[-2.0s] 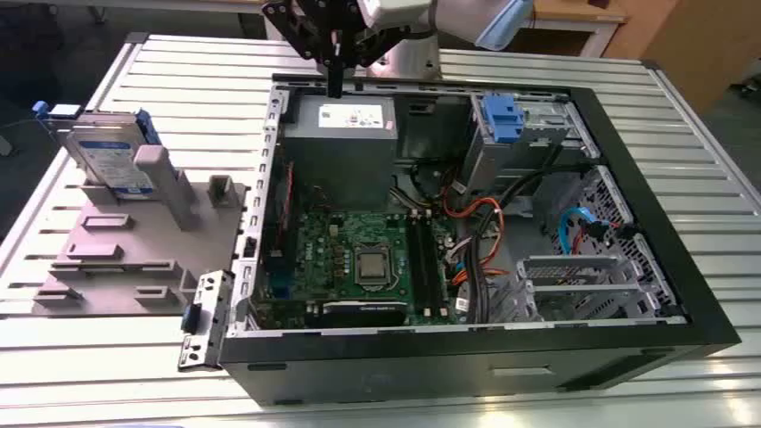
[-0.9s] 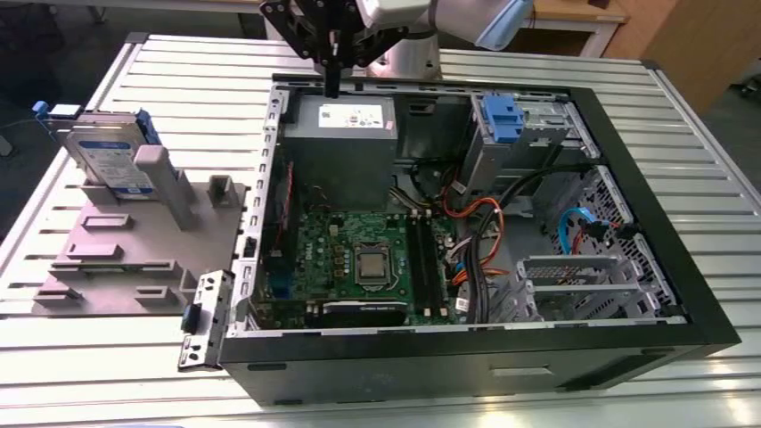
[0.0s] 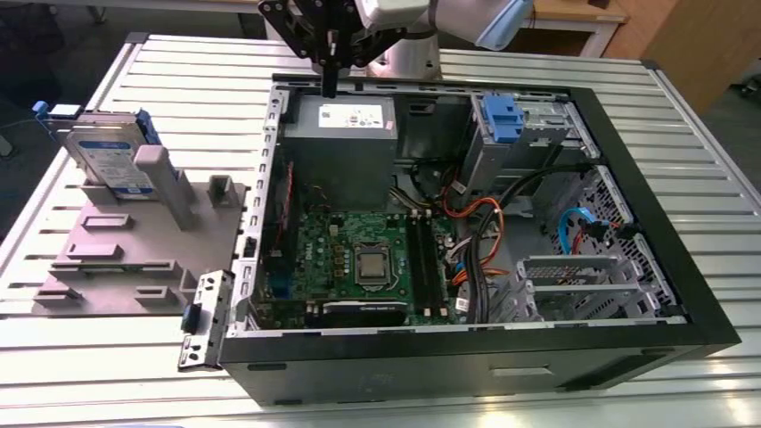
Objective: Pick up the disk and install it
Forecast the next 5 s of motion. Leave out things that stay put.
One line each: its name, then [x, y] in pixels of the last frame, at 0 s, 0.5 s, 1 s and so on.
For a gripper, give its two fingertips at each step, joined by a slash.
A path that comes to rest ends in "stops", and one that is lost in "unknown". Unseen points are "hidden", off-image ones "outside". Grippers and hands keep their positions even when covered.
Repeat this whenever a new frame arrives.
gripper: [336, 103]/[336, 103] [335, 103]/[334, 103] [326, 104]/[325, 103] [313, 104]/[313, 104] [305, 104]/[304, 104] [296, 104]/[296, 104] [294, 104]/[293, 104] [293, 104]/[293, 104] [293, 104]/[293, 104] [288, 104]/[288, 104] [276, 105]/[276, 105]

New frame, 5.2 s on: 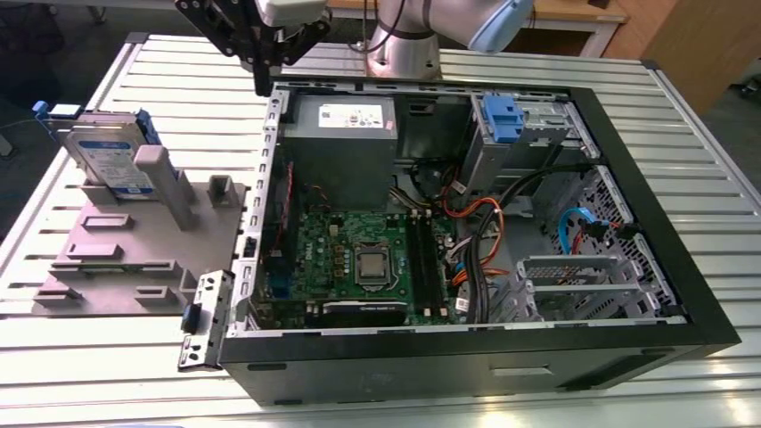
gripper: [274, 105]/[273, 105] [273, 105]/[272, 105] [272, 105]/[272, 105] [269, 105]/[269, 105] [264, 105]/[263, 105] [258, 105]/[258, 105] [257, 105]/[256, 105] [257, 105]/[256, 105] [254, 105]/[253, 105] [247, 106]/[247, 106] [239, 106]/[238, 106]

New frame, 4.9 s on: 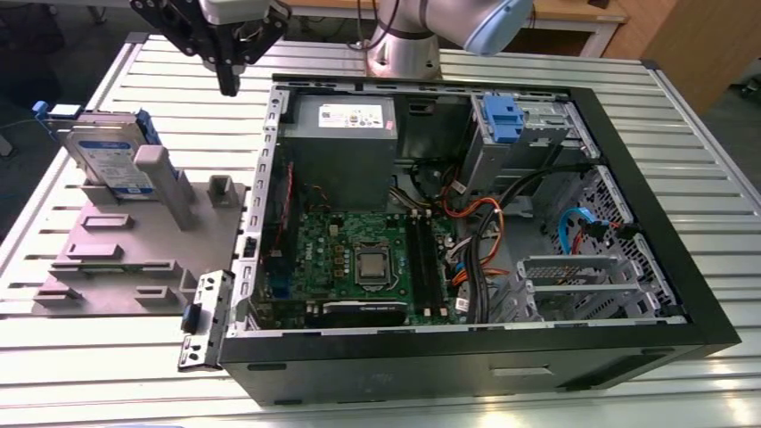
gripper: [241, 106]/[240, 106] [234, 106]/[234, 106] [229, 107]/[228, 107] [222, 107]/[221, 107] [215, 107]/[215, 107] [212, 107]/[211, 107] [209, 107]/[209, 107] [205, 107]/[204, 107] stops

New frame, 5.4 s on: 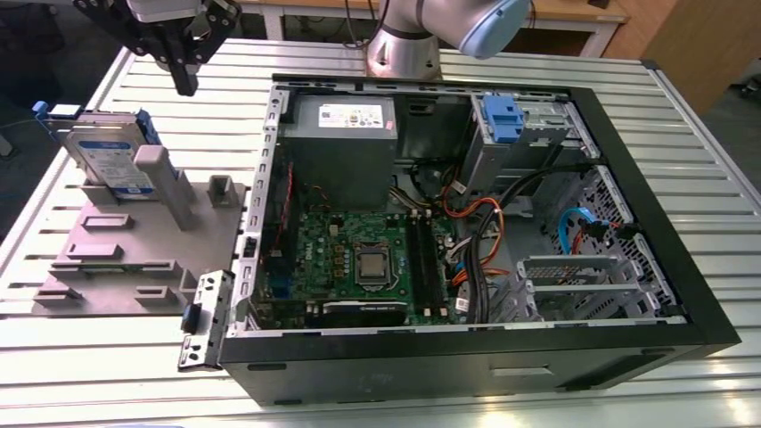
gripper: [199, 107]/[198, 107] [196, 108]/[195, 108] [190, 108]/[190, 108] [185, 108]/[184, 108] [182, 108]/[181, 108] [181, 108]/[181, 108] [181, 108]/[181, 108] [181, 108]/[181, 108] [181, 108]/[181, 108] [176, 108]/[175, 108] [162, 108]/[162, 108]

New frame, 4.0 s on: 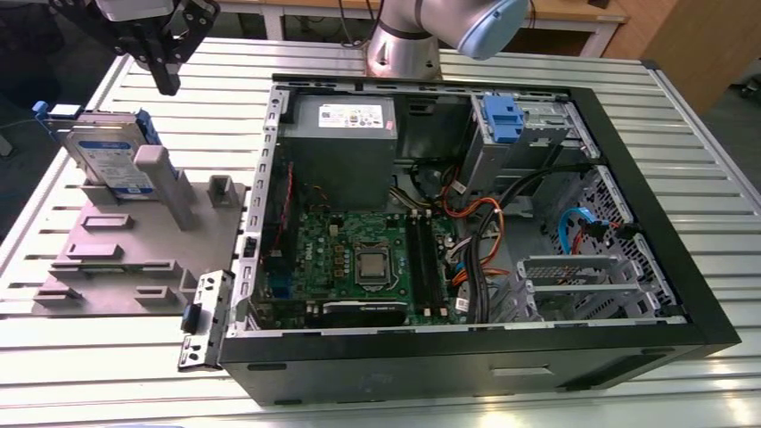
gripper: [181, 108]/[181, 108] [176, 108]/[175, 108] [162, 108]/[162, 108] [149, 109]/[149, 109] [138, 109]/[137, 109] [136, 109]/[135, 109] [136, 109]/[135, 109] [133, 109]/[132, 109] [128, 109]/[127, 109] stops

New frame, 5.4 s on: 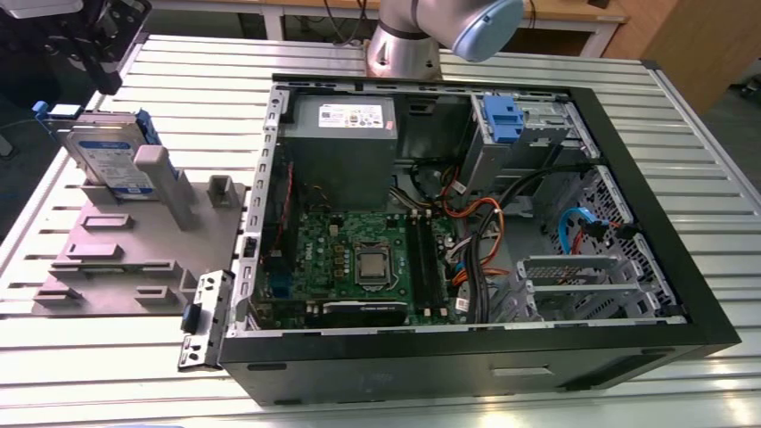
gripper: [124, 109]/[123, 109] [125, 107]/[125, 107] [124, 106]/[123, 106] [112, 105]/[112, 105] [103, 108]/[102, 108] [100, 111]/[99, 111] [96, 114]/[95, 114] [97, 119]/[96, 119] [99, 124]/[98, 124] stops

